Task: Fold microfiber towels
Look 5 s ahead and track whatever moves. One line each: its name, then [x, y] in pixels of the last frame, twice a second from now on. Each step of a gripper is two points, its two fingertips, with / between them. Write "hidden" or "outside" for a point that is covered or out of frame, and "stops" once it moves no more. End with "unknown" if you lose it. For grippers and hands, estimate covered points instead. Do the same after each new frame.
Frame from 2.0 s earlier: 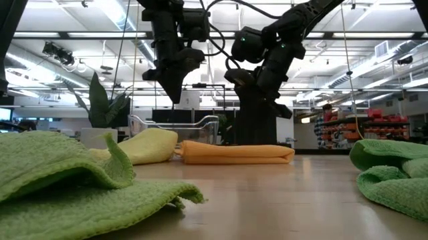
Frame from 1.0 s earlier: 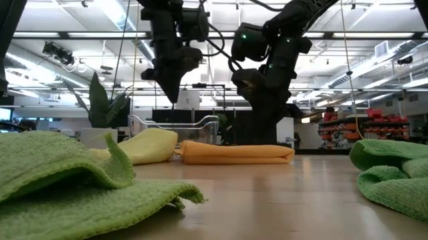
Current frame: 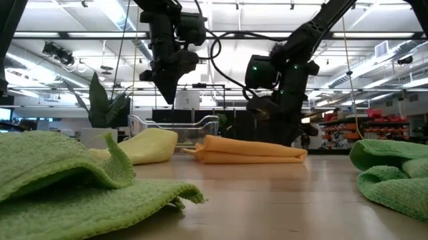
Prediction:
orange towel: [249, 151] [259, 152] [265, 152] [265, 152] [265, 152] [265, 152] [265, 152] [265, 152] [264, 152] [261, 152] [260, 152]
robot's left gripper: [170, 105]/[172, 104] [175, 104]/[176, 104] [189, 102]/[189, 101] [191, 125]/[195, 123] [196, 135]/[205, 129] [203, 138]/[215, 127] [200, 149]/[214, 138] [205, 160]/[220, 148] [214, 160]/[228, 146] [214, 160]/[227, 147] [216, 158]/[226, 149]
robot's right gripper: [281, 164]/[281, 165] [288, 160]/[289, 160] [280, 125]/[281, 125] [295, 94]/[301, 98] [299, 116]/[306, 123] [299, 134]/[306, 140] [293, 147]/[300, 153] [290, 153]/[298, 159] [287, 152]/[294, 158] [280, 153]/[287, 159] [278, 153]/[285, 159]

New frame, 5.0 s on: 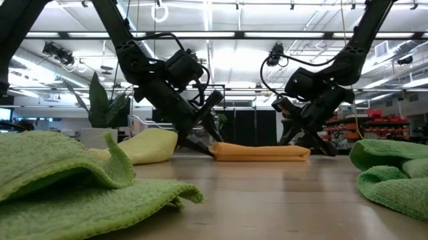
orange towel: [260, 152] [261, 152] [263, 152] [267, 145] [257, 129] [245, 101] [229, 84] [197, 93] [180, 101] [179, 114] [180, 127]
robot's left gripper: [216, 158]/[226, 149] [222, 154]/[222, 154] [229, 148]/[230, 147] [234, 131]/[234, 130] [235, 114]/[235, 114] [221, 90]/[221, 90] [205, 76]/[205, 76] [176, 82]/[176, 82] [164, 85]/[164, 85] [161, 98]/[161, 98] [163, 112]/[163, 112]
robot's right gripper: [278, 153]/[285, 159] [278, 154]/[284, 160] [280, 157]/[281, 158] [285, 134]/[285, 134] [273, 111]/[273, 111] [261, 84]/[261, 84] [243, 62]/[243, 62] [213, 72]/[213, 72] [201, 85]/[201, 85] [199, 100]/[199, 100] [202, 116]/[202, 116]

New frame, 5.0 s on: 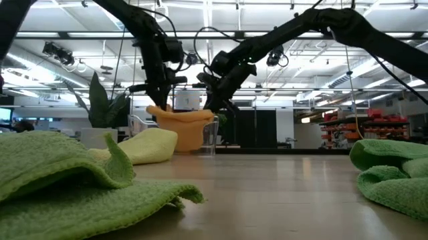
orange towel: [180, 127] [185, 134] [188, 138] [191, 143] [193, 146] [193, 147] [193, 147] [196, 147] [205, 147] [217, 147] [222, 147]
clear plastic bin: [174, 135] [182, 135] [188, 135] [191, 135] [192, 135] [192, 135] [192, 135] [196, 135] [205, 135] [216, 135] [220, 135]
robot's left gripper: [163, 112]/[163, 112] [161, 126]/[162, 126] [167, 126]/[169, 126] [164, 126]/[172, 125] [169, 119]/[178, 116] [174, 86]/[182, 82] [172, 51]/[178, 46] [171, 31]/[177, 25] [174, 28]/[179, 21] [173, 30]/[178, 23] [158, 44]/[164, 39]
robot's right gripper: [202, 116]/[202, 116] [207, 127]/[207, 127] [213, 131]/[215, 132] [211, 128]/[217, 132] [215, 114]/[222, 117] [215, 115]/[215, 115] [216, 118]/[217, 118] [218, 134]/[218, 134] [246, 145]/[246, 145] [245, 143]/[245, 143] [244, 103]/[244, 103]

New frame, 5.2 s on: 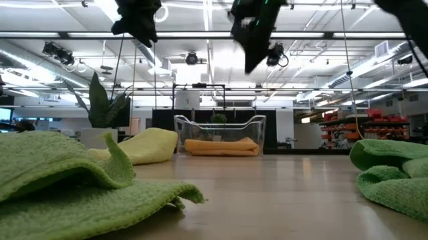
robot's left gripper: [151, 48]/[157, 43] [150, 47]/[155, 42] [153, 45]/[160, 40] [147, 48]/[156, 42] [97, 63]/[106, 65] [95, 60]/[102, 60] [69, 106]/[79, 105] [64, 139]/[84, 134] [74, 159]/[94, 151] [86, 156]/[104, 147] [87, 162]/[100, 156]
robot's right gripper: [247, 74]/[247, 74] outside outside outside [302, 21]/[302, 23] [278, 80]/[279, 83] [281, 67]/[281, 71] [278, 64]/[278, 68] stops

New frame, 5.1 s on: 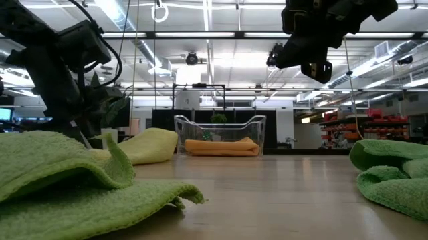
yellow towel: [132, 149] [139, 148] [155, 136] [163, 125] [163, 122] [165, 119] [164, 118] [165, 118] [166, 117] stops
robot's left gripper: [89, 162]/[100, 157] [108, 153]/[109, 152] [160, 98]/[160, 98] [171, 51]/[171, 51] [170, 57]/[170, 57] [178, 49]/[178, 49] [180, 46]/[180, 46] [182, 43]/[182, 43] [183, 43]/[183, 43] [184, 41]/[184, 41] [187, 38]/[187, 37]
robot's right gripper: [276, 64]/[277, 68] [276, 64]/[277, 68] [275, 66]/[276, 70] [267, 83]/[268, 86] [259, 91]/[261, 97] [219, 111]/[223, 117] [196, 123]/[202, 129] [194, 120]/[200, 126] [203, 124]/[210, 130] [196, 118]/[203, 125] [197, 119]/[204, 126]

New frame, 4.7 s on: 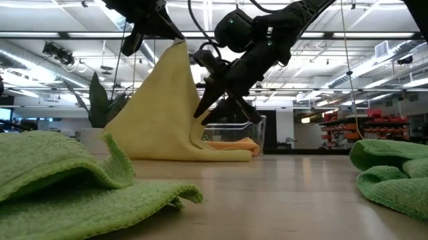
yellow towel: [167, 117] [169, 115] [171, 115] [175, 115] [178, 115] [181, 115] [188, 112] [208, 99] [229, 76] [247, 62] [251, 64]
robot's left gripper: [185, 40]/[185, 40] [188, 35]/[188, 34] [190, 33]/[190, 33] [191, 33]/[191, 33] [191, 34]/[191, 34] [191, 34]/[191, 34] [191, 34]/[191, 34] [193, 23]/[193, 23] outside outside outside
robot's right gripper: [195, 117]/[202, 124] [198, 121]/[205, 127] [198, 121]/[205, 127] [198, 121]/[204, 127] [201, 125]/[207, 130] [207, 129]/[207, 130] [243, 128]/[243, 128] [277, 79]/[278, 79] [299, 35]/[299, 35] [313, 9]/[313, 9] outside

